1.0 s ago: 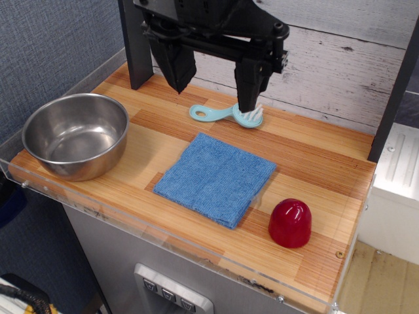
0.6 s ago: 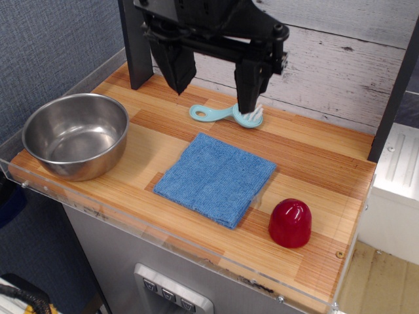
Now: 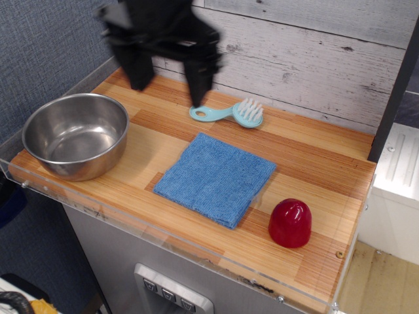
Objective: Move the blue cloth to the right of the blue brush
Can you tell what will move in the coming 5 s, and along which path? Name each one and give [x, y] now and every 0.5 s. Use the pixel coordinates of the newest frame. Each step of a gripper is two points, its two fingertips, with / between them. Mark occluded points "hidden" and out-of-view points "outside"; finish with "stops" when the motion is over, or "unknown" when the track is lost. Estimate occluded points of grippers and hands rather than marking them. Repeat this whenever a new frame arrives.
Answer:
blue cloth: [215, 179] [215, 179] [215, 179] [215, 178] [215, 178] [228, 168] [261, 158] [304, 150] [321, 150] [319, 155] [319, 156]
light blue brush: [231, 113] [231, 113] [231, 113] [231, 113] [231, 113] [232, 113] [235, 113] [257, 118] [261, 119] stops
black gripper: [139, 90]/[197, 107] [142, 149]/[189, 166] [181, 164]/[225, 183] [182, 172]/[224, 192] [179, 180]/[219, 200] [192, 171]/[231, 189] [225, 160]/[264, 178] [268, 151]/[308, 168] [285, 148]/[326, 165] [287, 149]/[331, 165] [296, 120]/[347, 133]

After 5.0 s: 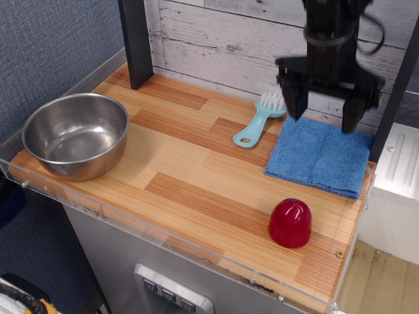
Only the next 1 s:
black gripper: [296, 120]/[347, 133] [278, 72]/[336, 81] [272, 56]/[330, 63]

